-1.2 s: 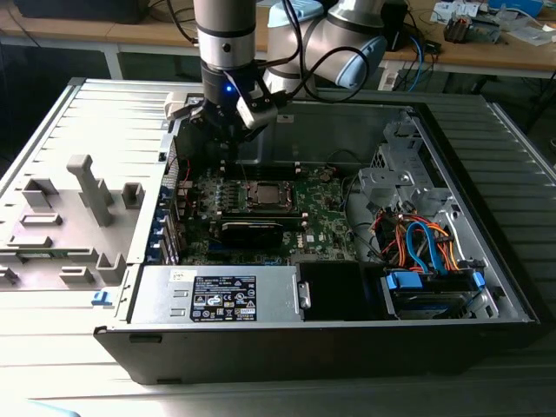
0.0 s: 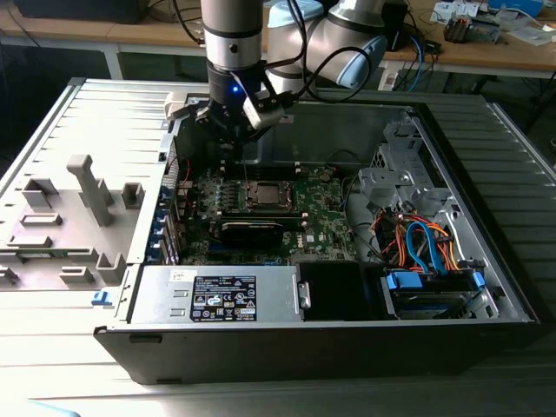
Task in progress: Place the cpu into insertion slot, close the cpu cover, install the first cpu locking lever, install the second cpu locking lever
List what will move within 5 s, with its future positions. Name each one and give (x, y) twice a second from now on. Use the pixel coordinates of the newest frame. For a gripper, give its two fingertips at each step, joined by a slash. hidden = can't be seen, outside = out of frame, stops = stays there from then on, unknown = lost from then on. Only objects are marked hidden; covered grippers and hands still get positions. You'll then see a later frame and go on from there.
gripper: (238, 158)/(238, 158) (240, 158)/(240, 158) (242, 158)/(242, 159) (244, 159)/(244, 159) (246, 159)/(245, 159) (248, 159)/(247, 159) (249, 159)/(248, 159) (250, 159)/(249, 159) stops

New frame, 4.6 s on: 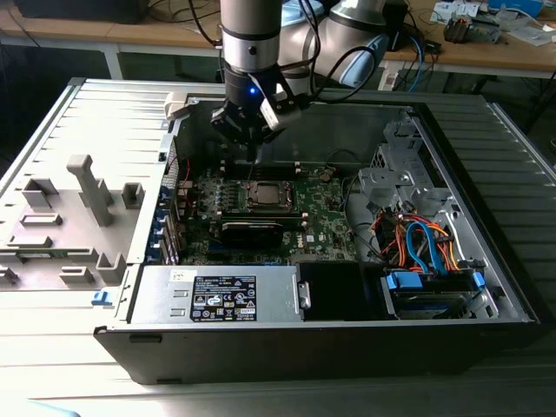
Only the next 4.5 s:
thin metal cpu locking lever: (252, 170) (254, 170) (257, 171) (257, 171) (257, 171) (257, 171) (258, 172) (259, 172) (260, 173) (264, 174)
gripper: (252, 159)/(251, 159) (254, 159)/(254, 159) (256, 160)/(256, 160) (258, 162)/(257, 162) (258, 163)/(257, 163) (257, 164)/(257, 164) (257, 166)/(257, 166) (257, 169)/(257, 169) (258, 170)/(257, 170) (260, 172)/(260, 172)

